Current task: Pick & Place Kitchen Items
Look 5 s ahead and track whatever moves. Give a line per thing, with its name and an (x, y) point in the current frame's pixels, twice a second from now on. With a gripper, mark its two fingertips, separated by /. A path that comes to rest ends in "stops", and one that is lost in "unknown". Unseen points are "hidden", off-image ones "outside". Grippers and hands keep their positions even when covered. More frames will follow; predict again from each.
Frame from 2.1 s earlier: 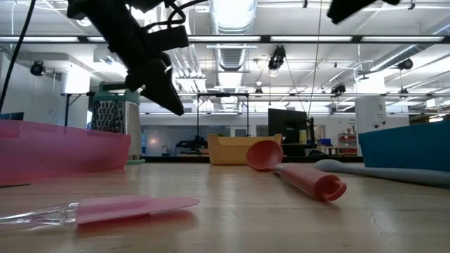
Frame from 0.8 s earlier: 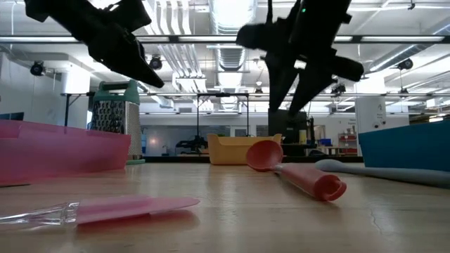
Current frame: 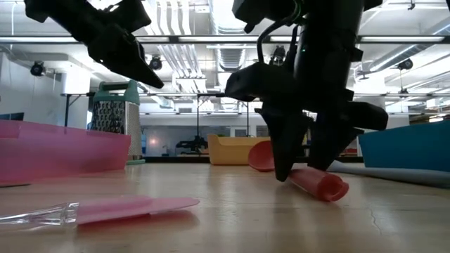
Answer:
red spoon: (298, 173) (302, 171) (300, 118) (298, 64) (295, 11) (294, 3) (293, 4) (295, 3) (295, 3) (295, 3) (287, 7)
robot's left gripper: (163, 86)/(161, 86) (162, 86)/(161, 87) (162, 86)/(161, 87) (156, 81)/(154, 81) (160, 57)/(160, 53) (180, 10)/outside outside outside outside outside outside
robot's right gripper: (294, 220)/(321, 217) (300, 204)/(310, 203) (306, 114)/(310, 115) (300, 55)/(304, 57) (288, 15)/(292, 17) outside outside outside outside outside outside

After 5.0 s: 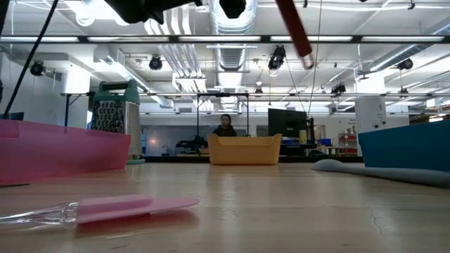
red spoon: (287, 7) (274, 12) (242, 14) (197, 14) (152, 14) (120, 13) (96, 12) (71, 18) (38, 53) (13, 84) (25, 95)
robot's left gripper: outside outside outside outside outside outside (105, 24)/(106, 22) (81, 37)/(83, 34) (16, 68)/(18, 66) outside outside

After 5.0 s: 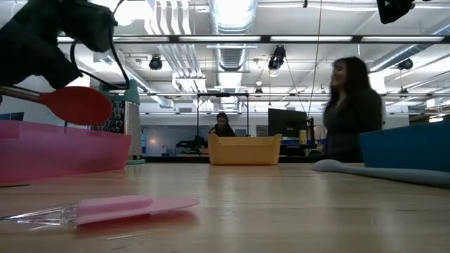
red spoon: (25, 95) (28, 112) hidden hidden hidden hidden hidden hidden hidden hidden hidden
robot's left gripper: outside outside outside outside (95, 63)/(101, 60) (54, 5)/outside outside outside outside outside outside
robot's right gripper: outside outside (362, 1)/(361, 2) (362, 0)/(361, 1) outside/(361, 0) outside outside outside stops

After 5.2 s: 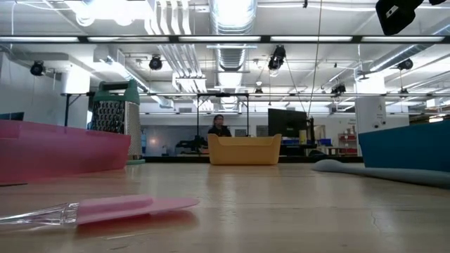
knife with pale yellow handle: (10, 185) (10, 185) (10, 185) (12, 187) (40, 166) (123, 70) (225, 43) (268, 24) (251, 15) (226, 9) (213, 6)
robot's left gripper: outside outside outside outside outside (69, 92)/(64, 89) (219, 58)/(221, 58) (258, 38)/(262, 36) outside (243, 4)/(242, 0) (216, 0)/outside
robot's right gripper: outside outside outside outside outside outside (387, 20)/(386, 21) (382, 26)/(381, 27) outside outside outside/(267, 0)

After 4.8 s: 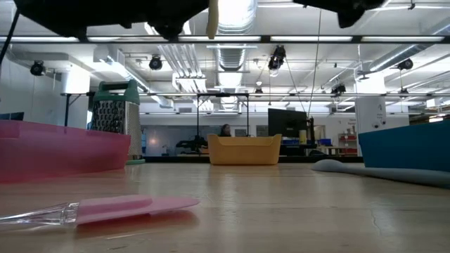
knife with pale yellow handle: (213, 6) (213, 6) (213, 6) (213, 6) (244, 16) (296, 34) (348, 52) (381, 67) (409, 82) (437, 96) (432, 123)
robot's left gripper: outside outside outside outside (216, 1)/outside (216, 16)/outside (216, 19)/outside (215, 24)/(208, 5) (214, 25)/(208, 4) (214, 25)/(208, 4) (213, 23)/(209, 10)
robot's right gripper: outside outside outside outside outside (255, 14)/(256, 16) (344, 55)/(345, 56) (390, 79)/(390, 80) (428, 95)/(428, 95) outside outside

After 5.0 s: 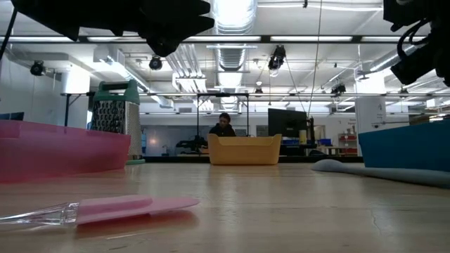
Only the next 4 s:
robot's left gripper: (213, 23)/(209, 10) (213, 24)/(209, 11) (213, 25)/(209, 12) (213, 25)/(209, 11) (213, 25)/(209, 12) (213, 25)/(209, 12) (213, 25)/(209, 11) (206, 17)/outside (169, 28)/(155, 3)
robot's right gripper: outside outside outside outside outside (445, 100)/(448, 111) (341, 40)/(344, 59) outside outside

